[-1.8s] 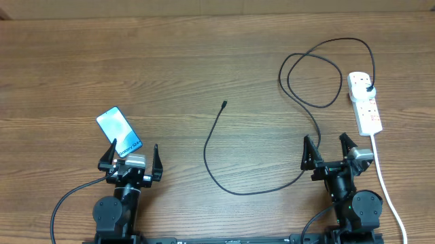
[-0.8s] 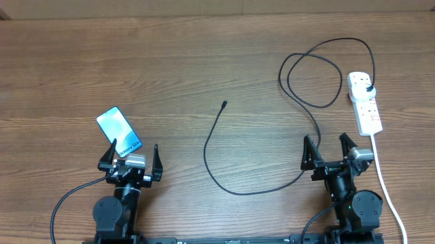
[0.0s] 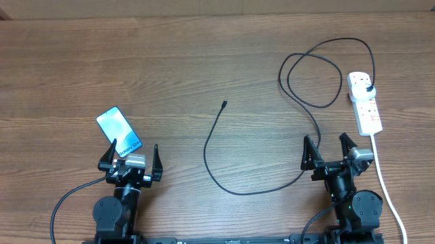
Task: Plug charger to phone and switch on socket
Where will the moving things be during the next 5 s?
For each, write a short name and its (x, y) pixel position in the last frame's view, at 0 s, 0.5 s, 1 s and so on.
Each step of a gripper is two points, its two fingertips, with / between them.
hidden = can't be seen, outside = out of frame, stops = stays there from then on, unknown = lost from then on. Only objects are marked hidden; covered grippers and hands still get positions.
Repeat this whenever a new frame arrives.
robot's left gripper: (117, 140)/(155, 145) (117, 140)/(155, 145) (118, 140)/(155, 146) (122, 140)/(159, 146) (124, 141)/(160, 145) (124, 138)/(161, 144) (130, 123)/(166, 130) (140, 110)/(173, 116) (150, 114)/(181, 119) (127, 122)/(161, 114) (127, 133)/(158, 122)

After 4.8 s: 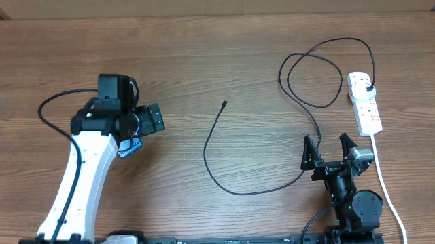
blue-screen smartphone: (119, 131) (119, 131) (119, 131) (119, 131) (119, 131) (119, 131) (119, 131) (119, 131) (119, 131) (120, 133) (139, 132)
robot's left gripper: (127, 130)/(159, 120) (114, 137)/(144, 121) (112, 135)/(141, 119) (108, 135)/(135, 118) (105, 137)/(132, 120) (104, 136)/(130, 119) (105, 135)/(131, 118) (106, 138)/(132, 121) (105, 142)/(130, 125) (108, 141)/(129, 126) (124, 136)/(144, 123)

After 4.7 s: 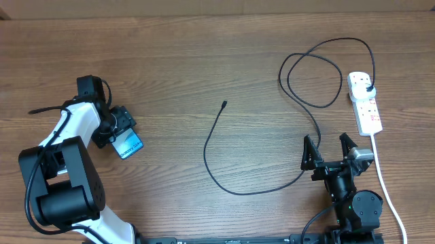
blue-screen smartphone: (120, 134) (152, 131) (169, 131) (171, 126) (171, 125) (171, 125) (171, 125) (171, 125) (170, 126) (170, 128) (176, 121)
robot's left gripper: (111, 140)/(131, 126) (140, 133)/(162, 124) (157, 133)/(180, 128) (155, 124)/(180, 119) (154, 118)/(183, 112) (155, 121)/(184, 117) (156, 120)/(185, 118) (156, 125)/(184, 122) (157, 125)/(182, 123) (159, 127)/(182, 125) (166, 120)/(189, 118)

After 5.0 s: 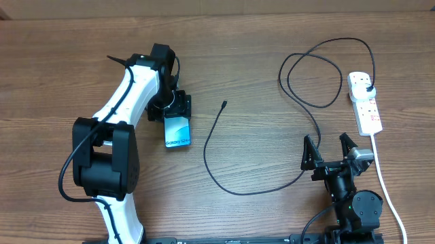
blue-screen smartphone: (176, 121) (192, 127) (202, 125) (210, 123) (217, 120) (223, 116) (227, 112) (229, 109) (229, 108) (229, 108) (225, 109)
robot's left gripper: (166, 120)/(189, 118) (185, 125)/(205, 119) (195, 127)/(214, 118) (202, 128)/(219, 112) (211, 125)/(224, 105) (219, 120)/(229, 98) (223, 118)/(231, 93) stops
robot's right gripper: (308, 137)/(341, 135) (308, 137)/(341, 135) (308, 137)/(341, 135) (308, 137)/(341, 135) (308, 137)/(341, 135) (308, 137)/(341, 135) (308, 137)/(341, 135) (308, 136)/(341, 133) (304, 140)/(328, 137) (304, 129)/(331, 135) (299, 116)/(328, 128)

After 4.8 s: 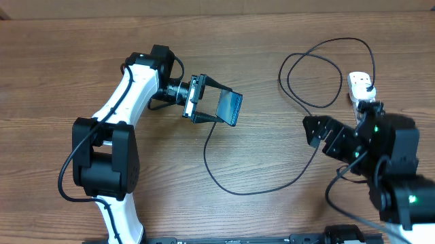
blue-screen smartphone: (228, 108) (221, 111) (213, 115) (216, 116) (219, 117) (222, 119) (247, 90) (242, 77) (236, 64) (230, 62) (215, 61)
robot's left gripper: (224, 116)/(231, 90) (218, 122)/(227, 97) (209, 125)/(219, 103) (209, 125)/(218, 103) (208, 125)/(218, 103) (209, 124)/(218, 101) (221, 83)/(231, 64) (230, 57)/(234, 43) (231, 53)/(232, 47) (231, 51)/(231, 49) (204, 44)/(204, 43)
robot's right gripper: (306, 120)/(335, 132) (278, 111)/(298, 119) (241, 110)/(256, 117) (220, 117)/(229, 122) (218, 120)/(219, 121) (225, 121)/(225, 121) (254, 83)/(254, 83) (241, 67)/(241, 67) (234, 66)/(234, 66) (234, 60)/(233, 71) (242, 65)/(246, 84)

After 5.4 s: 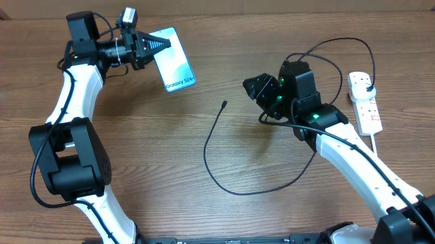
blue-screen smartphone: (173, 60) (177, 62) (179, 62) (182, 63) (184, 63) (184, 66) (184, 69) (198, 75) (201, 77) (203, 78) (207, 79)
robot's left gripper: (170, 44)/(170, 43) (174, 45)/(174, 45) (174, 46)/(174, 45) (178, 46)/(178, 46) (181, 47)/(181, 46) (181, 49)/(181, 49) (183, 52)/(183, 52) (199, 58)/(199, 57) (202, 60)/(202, 60) (203, 61)/(203, 61) (208, 62)/(208, 62)
robot's right gripper: (245, 85)/(256, 95) (228, 105)/(238, 112) (221, 108)/(229, 114) (214, 110)/(221, 115) (217, 110)/(221, 114) (221, 112)/(221, 112) (232, 103)/(232, 103) (238, 105)/(238, 105) (247, 115)/(247, 115) (225, 135)/(225, 135) (213, 137)/(213, 137)

